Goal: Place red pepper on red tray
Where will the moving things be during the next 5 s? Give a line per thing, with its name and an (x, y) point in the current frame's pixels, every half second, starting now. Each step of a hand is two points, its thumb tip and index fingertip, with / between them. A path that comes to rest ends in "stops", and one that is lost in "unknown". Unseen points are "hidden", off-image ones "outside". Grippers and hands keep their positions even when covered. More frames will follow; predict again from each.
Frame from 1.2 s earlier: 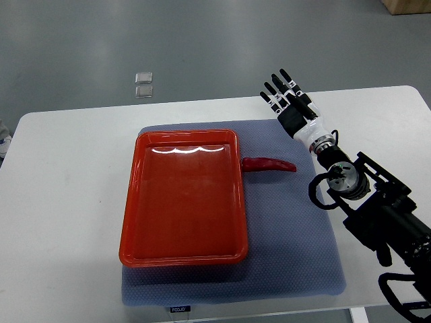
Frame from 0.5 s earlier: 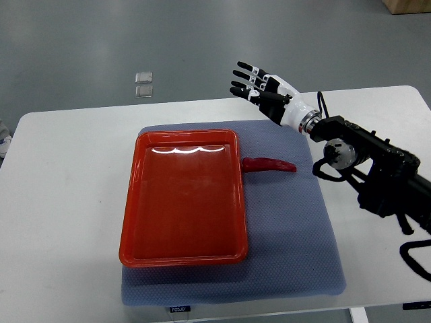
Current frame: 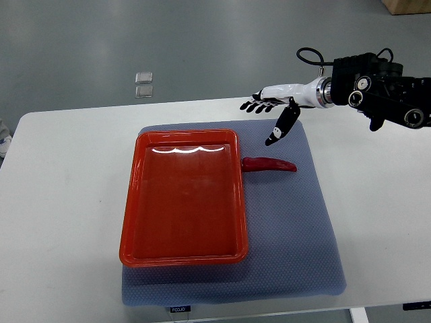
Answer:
red pepper: (269, 164) (269, 164) (269, 164) (269, 164) (269, 164) (277, 158) (286, 107) (203, 124) (213, 143) (212, 159) (207, 175)
black and white robot hand: (267, 143)/(241, 108) (266, 152)/(240, 117) (259, 167)/(237, 133) (260, 176)/(240, 147) (259, 176)/(242, 156) (267, 165)/(253, 151) (273, 114)/(258, 101) (191, 133)/(175, 122) (201, 151)/(188, 139) (200, 167)/(188, 156) (196, 184)/(184, 173)

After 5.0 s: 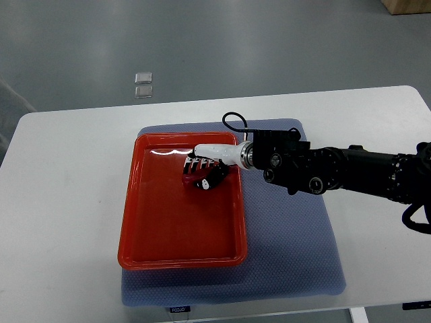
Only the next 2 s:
red pepper: (207, 175) (205, 170) (203, 165) stops
black and white robot hand: (196, 184)/(184, 173) (184, 166)/(169, 146) (171, 148)/(154, 119) (228, 110)/(216, 82) (301, 67)/(296, 42)

